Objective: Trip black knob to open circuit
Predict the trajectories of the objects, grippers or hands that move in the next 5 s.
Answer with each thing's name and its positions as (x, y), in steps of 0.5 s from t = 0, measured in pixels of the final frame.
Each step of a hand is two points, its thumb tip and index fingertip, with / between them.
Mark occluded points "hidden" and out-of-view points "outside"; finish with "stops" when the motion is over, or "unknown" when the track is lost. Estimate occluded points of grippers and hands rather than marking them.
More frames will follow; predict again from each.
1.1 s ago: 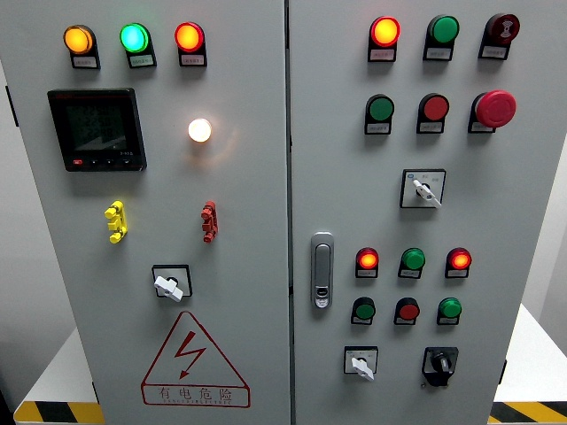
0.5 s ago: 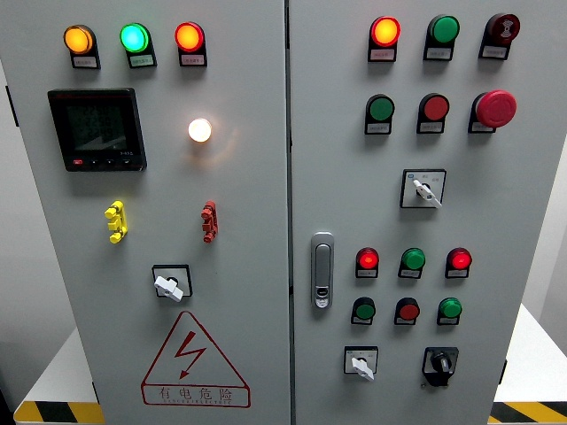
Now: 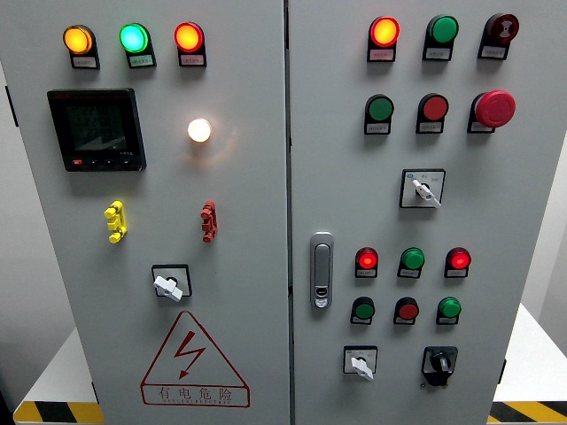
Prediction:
gray robot hand: outside outside outside outside outside (466, 423)/(471, 410) (454, 422)/(459, 394) (446, 412)/(451, 382) (443, 412)/(449, 381) (440, 409)/(448, 379) (434, 410)/(444, 379)

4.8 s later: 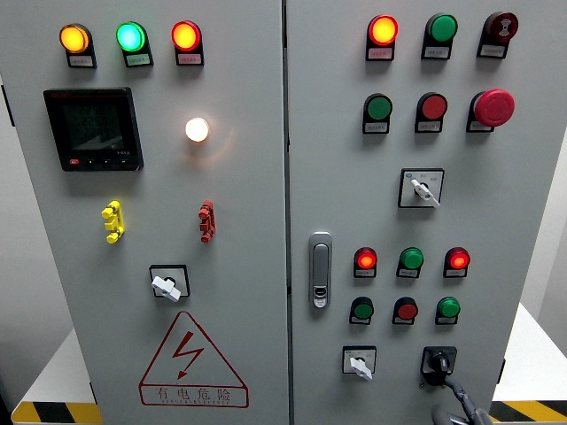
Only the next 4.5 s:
gray robot hand: (437, 409)/(446, 379) (431, 411)/(441, 380) (427, 410)/(438, 380) (424, 410)/(436, 380) (427, 410)/(437, 380) (431, 411)/(440, 381) (442, 412)/(448, 382) (455, 422)/(458, 399) outside outside

